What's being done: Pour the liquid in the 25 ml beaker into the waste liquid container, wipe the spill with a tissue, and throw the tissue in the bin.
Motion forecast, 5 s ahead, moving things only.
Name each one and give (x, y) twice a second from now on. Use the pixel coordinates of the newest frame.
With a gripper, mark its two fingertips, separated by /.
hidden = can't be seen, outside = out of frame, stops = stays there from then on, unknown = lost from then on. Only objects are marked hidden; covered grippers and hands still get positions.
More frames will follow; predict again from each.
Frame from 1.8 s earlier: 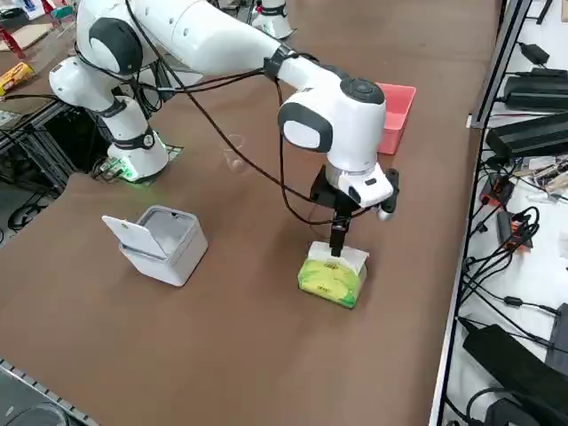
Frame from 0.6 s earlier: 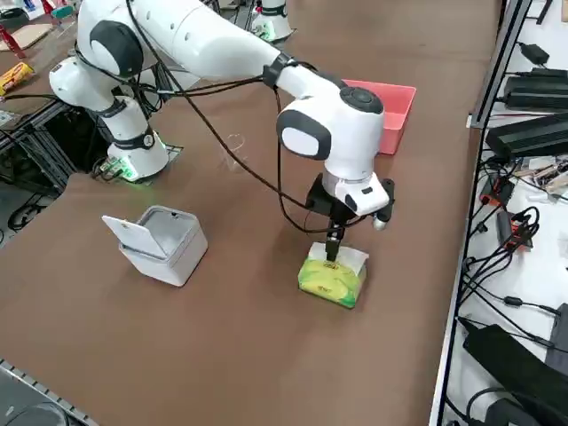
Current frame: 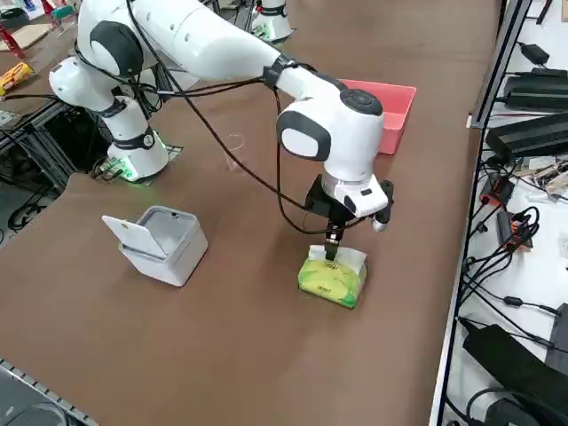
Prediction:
white tissue: (336, 260) (335, 256) (333, 252) (331, 242) (332, 213) (337, 174) (345, 140) (359, 123) (366, 122) (369, 127) (371, 133)
gripper: (330, 257)/(332, 249) (328, 253)/(328, 253) (324, 246)/(324, 246) (317, 219)/(318, 219) (311, 190)/(311, 190) (314, 154)/(314, 153) (334, 113)/(334, 113) (347, 98)/(347, 97) (354, 104)/(354, 103) (353, 113)/(353, 112) (353, 117)/(352, 116)

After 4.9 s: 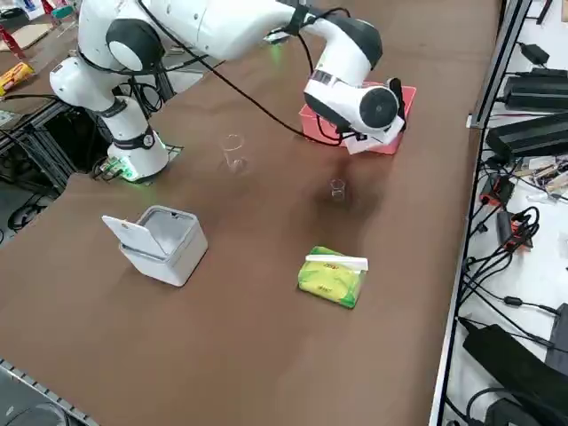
white tissue: (372, 130) (368, 139) (366, 145) (366, 147) hidden hidden hidden hidden hidden hidden hidden
gripper: (353, 116)/(353, 115) (352, 122)/(352, 121) (351, 128)/(351, 127) (352, 129)/(352, 128) (352, 132)/(352, 131) (352, 135)/(351, 134) (353, 138)/(352, 137) (353, 141)/(353, 140) (355, 142)/(354, 141) (355, 150)/(355, 149) (356, 152)/(356, 151)

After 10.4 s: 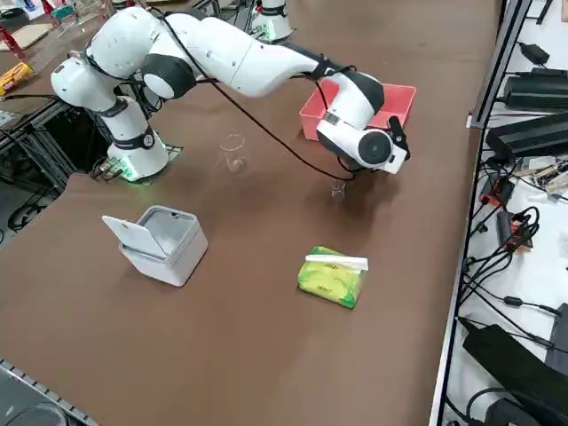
white tissue: hidden (367, 159) (368, 158) (370, 153) (372, 141) (374, 130) (354, 118) (312, 136) (264, 156) (216, 176) (191, 187)
gripper: (366, 151)/(366, 150) (367, 152)/(367, 151) (369, 154)/(368, 154) (368, 149)/(368, 148) (370, 136)/(370, 135) (367, 121)/(367, 120) (347, 105)/(347, 105) (306, 121)/(306, 120) (255, 141)/(255, 140) (207, 161)/(207, 159) (175, 176)/(175, 175)

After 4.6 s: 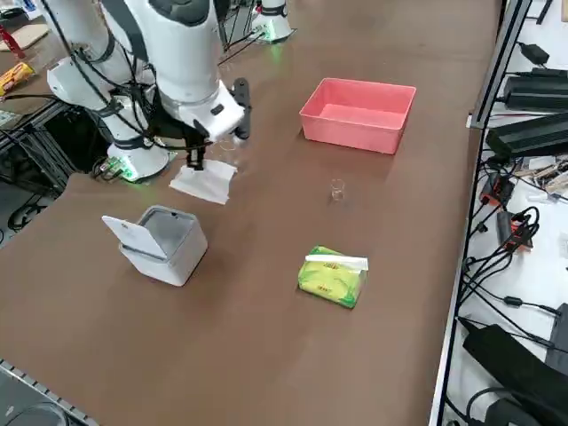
white tissue: (204, 181) (186, 189) (168, 197) (157, 202) (154, 204) (153, 205) hidden hidden hidden hidden hidden
gripper: (198, 164)/(198, 163) (170, 179)/(170, 178) (158, 185)/(158, 184) (151, 189)/(151, 186) (148, 191)/(148, 187) (145, 198)/(148, 181) (145, 203)/(149, 174) (153, 205)/(157, 168) (208, 191)/(212, 154) (261, 150)/(269, 119) (284, 107)/(300, 82)

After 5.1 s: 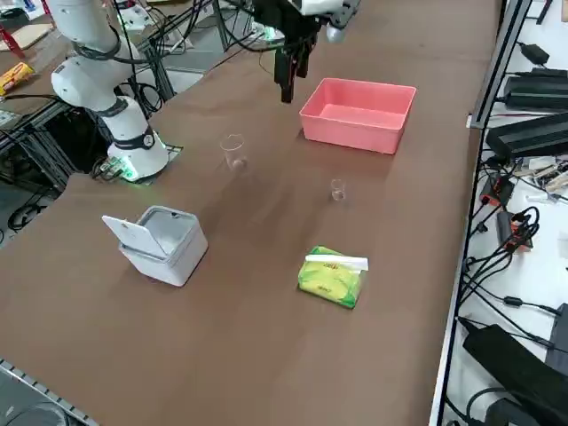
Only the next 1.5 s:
gripper: (286, 99)/(302, 75) (272, 55)/(292, 33) (267, 50)/(289, 29) (268, 51)/(289, 30)

